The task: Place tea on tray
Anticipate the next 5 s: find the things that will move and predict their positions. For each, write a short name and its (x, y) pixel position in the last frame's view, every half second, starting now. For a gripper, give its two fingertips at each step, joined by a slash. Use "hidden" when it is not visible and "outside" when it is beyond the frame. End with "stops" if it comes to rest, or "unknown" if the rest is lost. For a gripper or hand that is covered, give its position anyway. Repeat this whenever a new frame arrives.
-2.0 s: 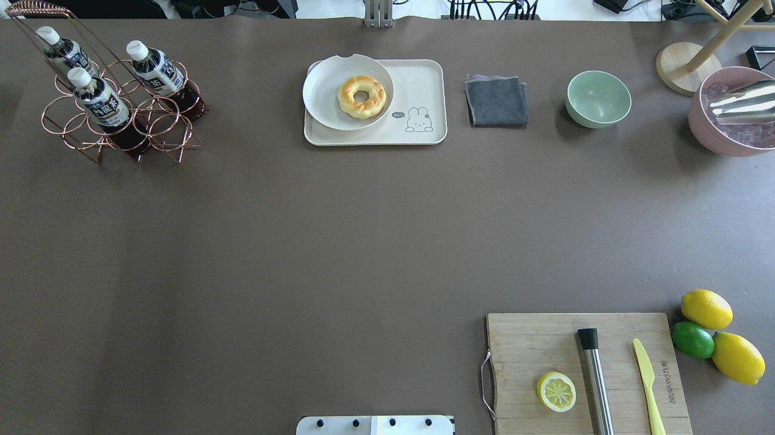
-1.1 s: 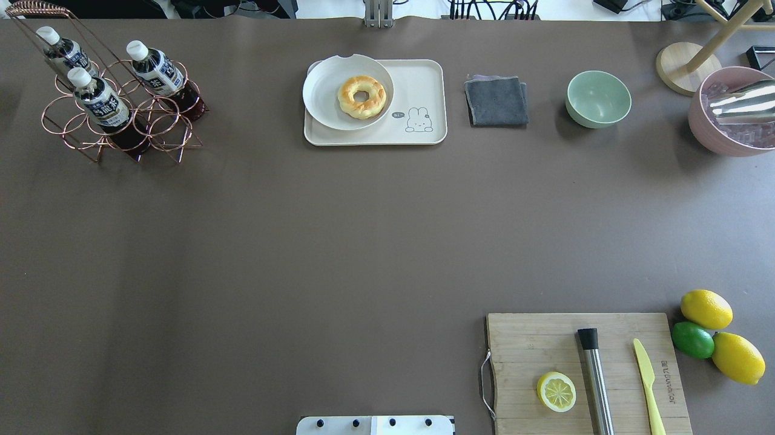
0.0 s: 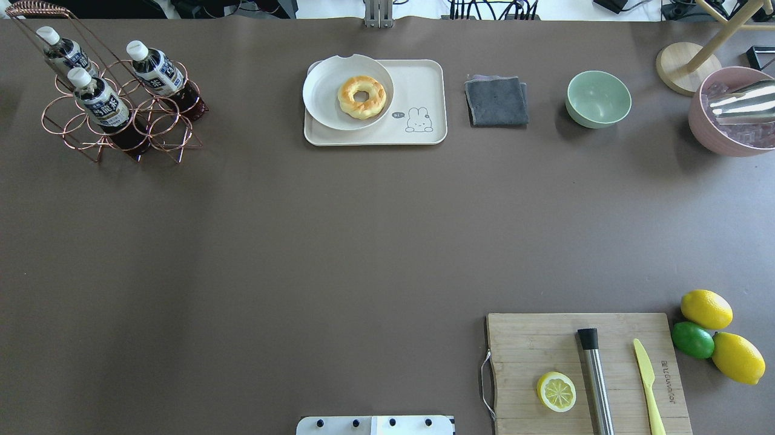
robot's left gripper: outside outside outside outside (25, 77)/(74, 83) (58, 69)/(102, 75) (67, 72)/(104, 77) (68, 74)/(102, 78) (69, 75)/(101, 81) (70, 76)/(100, 82) (77, 78)/(96, 81)

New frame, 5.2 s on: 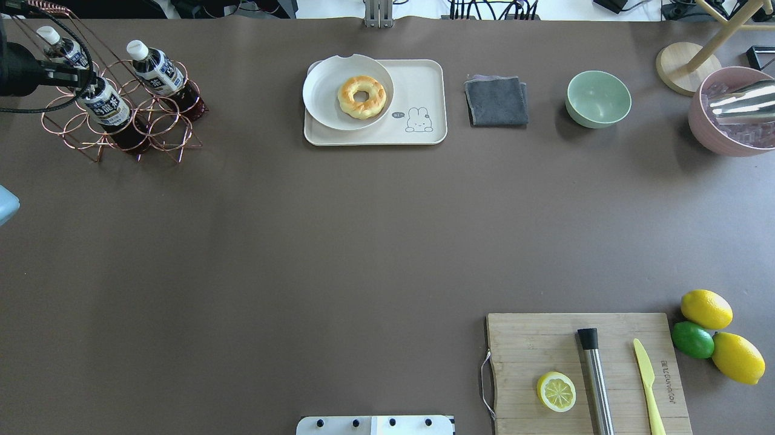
dark tea bottle with white cap: (113, 117) (85, 98) (60, 81) (57, 74) (170, 109) (257, 155) (345, 201) (380, 224) stops
robot's left gripper: (78, 77)/(95, 81) (63, 63)/(80, 66) (2, 26)/(22, 31) outside/(12, 20) (132, 58)/(150, 66) (287, 129)/(303, 140) (364, 183)/(379, 195) (375, 200)/(390, 211) (373, 197)/(390, 210) (341, 168)/(387, 202) (206, 122)/(249, 147)

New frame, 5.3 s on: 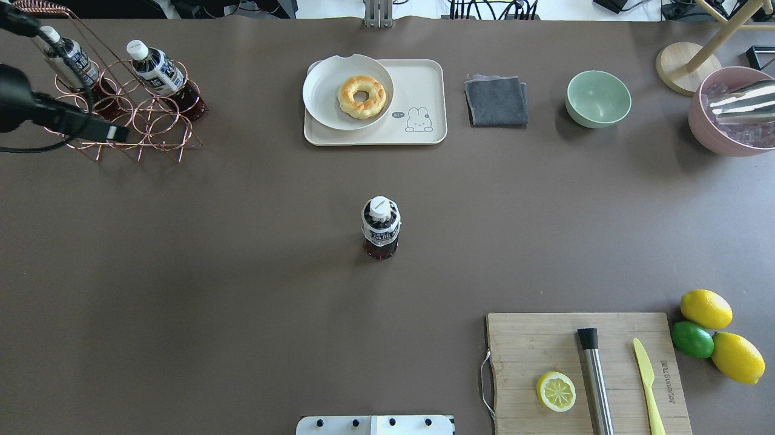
robot's left gripper: (90, 120)/(131, 139) outside outside outside outside outside outside outside outside stops
robot's right gripper: outside outside outside outside outside outside (729, 118)/(763, 111) (547, 100)/(590, 104) (401, 145)/(459, 148) (364, 181)/(423, 180) (358, 196)/(412, 194)

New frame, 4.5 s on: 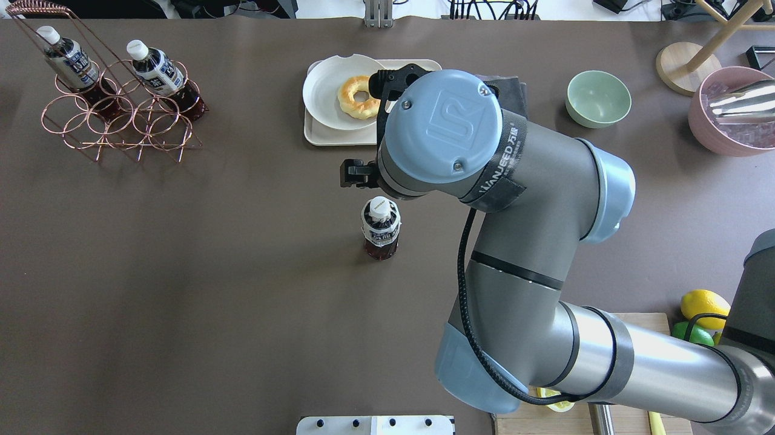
dark tea bottle with white cap: (380, 228) (380, 228) (380, 228) (380, 228) (381, 227) (382, 218) (392, 190) (431, 106) (431, 76) (425, 70) (424, 72)
robot's right gripper: (364, 181)/(422, 180) (358, 196)/(412, 194) (361, 207)/(405, 204) (362, 212)/(401, 209) (369, 210)/(389, 209) (373, 193)/(393, 192) (400, 134)/(420, 133) (431, 66)/(451, 65) (428, 38)/(446, 38) (424, 34)/(441, 34) (422, 38)/(439, 38)

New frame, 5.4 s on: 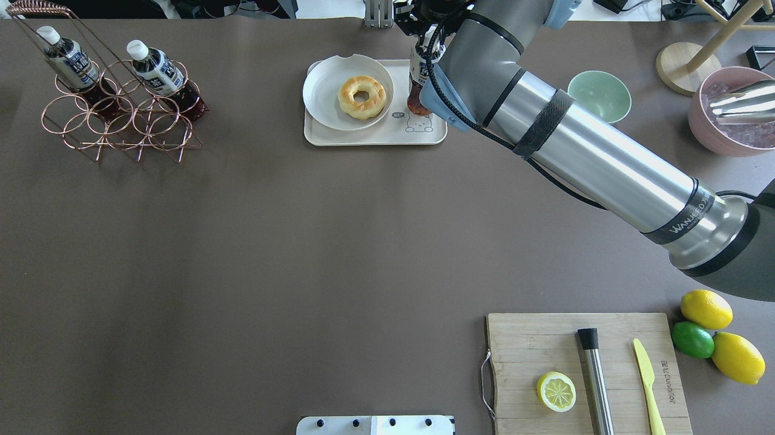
robot's right gripper: (420, 42)/(437, 42) (420, 44)/(437, 44) (406, 35)/(450, 34) (431, 11)/(482, 13) (548, 68)/(599, 63) (690, 132)/(740, 115) outside outside outside stops

